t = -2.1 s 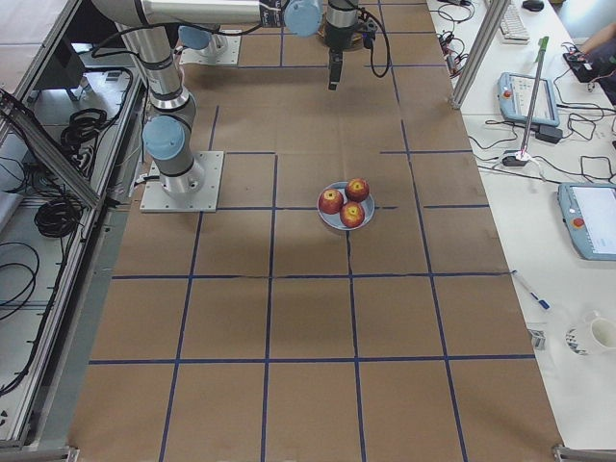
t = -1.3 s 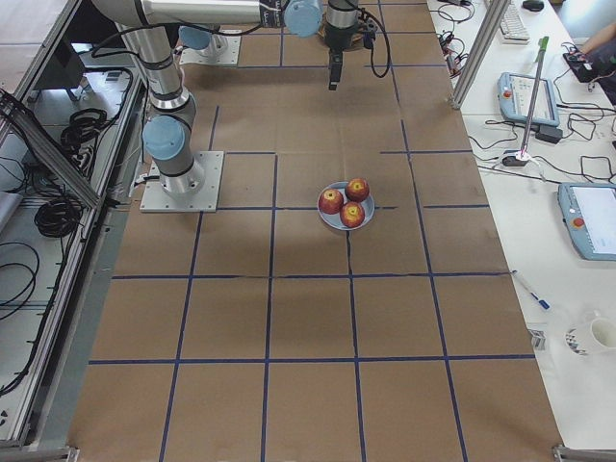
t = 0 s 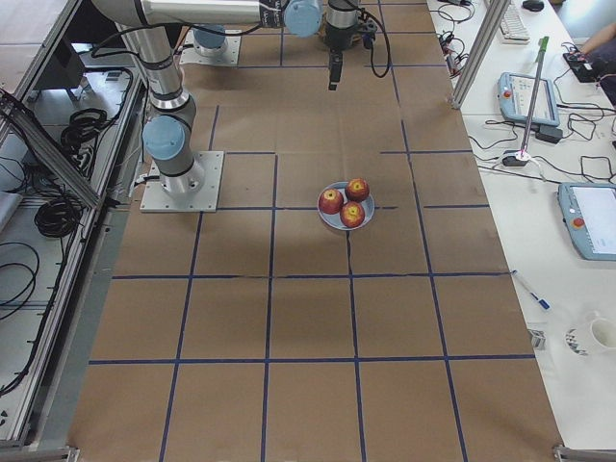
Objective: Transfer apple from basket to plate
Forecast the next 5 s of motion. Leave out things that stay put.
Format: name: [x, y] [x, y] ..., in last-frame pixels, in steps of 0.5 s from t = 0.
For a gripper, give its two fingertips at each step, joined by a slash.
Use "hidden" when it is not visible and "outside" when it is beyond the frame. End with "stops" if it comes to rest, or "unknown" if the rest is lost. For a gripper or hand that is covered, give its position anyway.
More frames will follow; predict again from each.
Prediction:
red-yellow apple: hidden hidden hidden hidden hidden hidden [343, 77] [341, 88] [339, 96] stops
robot's left gripper: [342, 2]/[339, 13] [343, 17]/[340, 28] [341, 25]/[337, 35] [343, 25]/[341, 32] [354, 19]/[353, 27] [349, 48]/[350, 58] [342, 81]/[343, 91] [338, 93]/[340, 103] [337, 92]/[339, 105] [340, 82]/[342, 97] [343, 41]/[344, 55]

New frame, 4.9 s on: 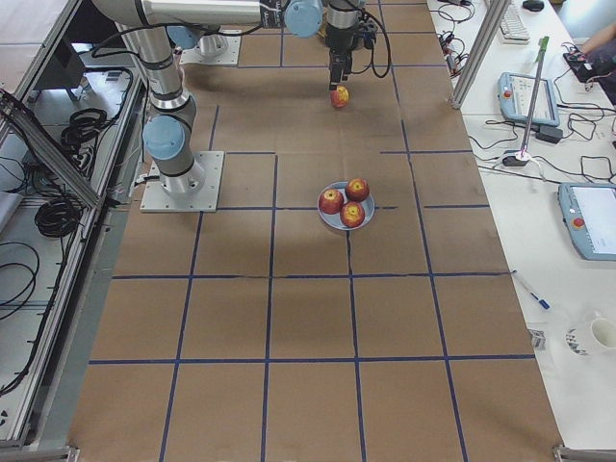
red-yellow apple: [339, 96] [339, 96] [339, 96] [339, 96] [339, 96] [339, 96] [339, 95] [343, 86] [346, 78] [353, 81] [357, 110]
robot's left gripper: [343, 56]/[345, 70] outside/[327, 4] outside stops
robot's right gripper: [332, 70]/[332, 89] [333, 68]/[333, 86] [340, 58]/[338, 76] [347, 45]/[345, 60] [348, 60]/[346, 75] [346, 75]/[344, 90] [342, 88]/[340, 103] [342, 91]/[340, 105] [347, 84]/[346, 93] [355, 72]/[354, 82] [360, 109]/[360, 121]

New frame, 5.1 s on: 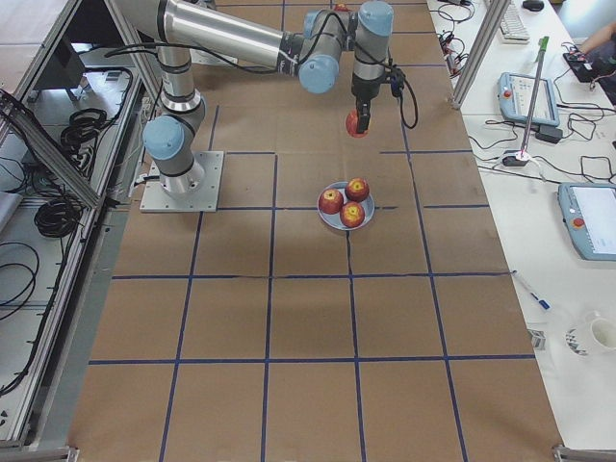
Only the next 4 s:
red-yellow apple: [357, 123] [351, 163] [350, 174] [350, 181] [349, 187] stops
robot's right gripper: [359, 125]/[359, 137] [352, 162]/[353, 176] [351, 180]/[352, 194] [351, 183]/[352, 197] [352, 177]/[354, 199] [360, 149]/[363, 171] [347, 89]/[345, 108] [333, 68]/[332, 87] [328, 67]/[328, 86]

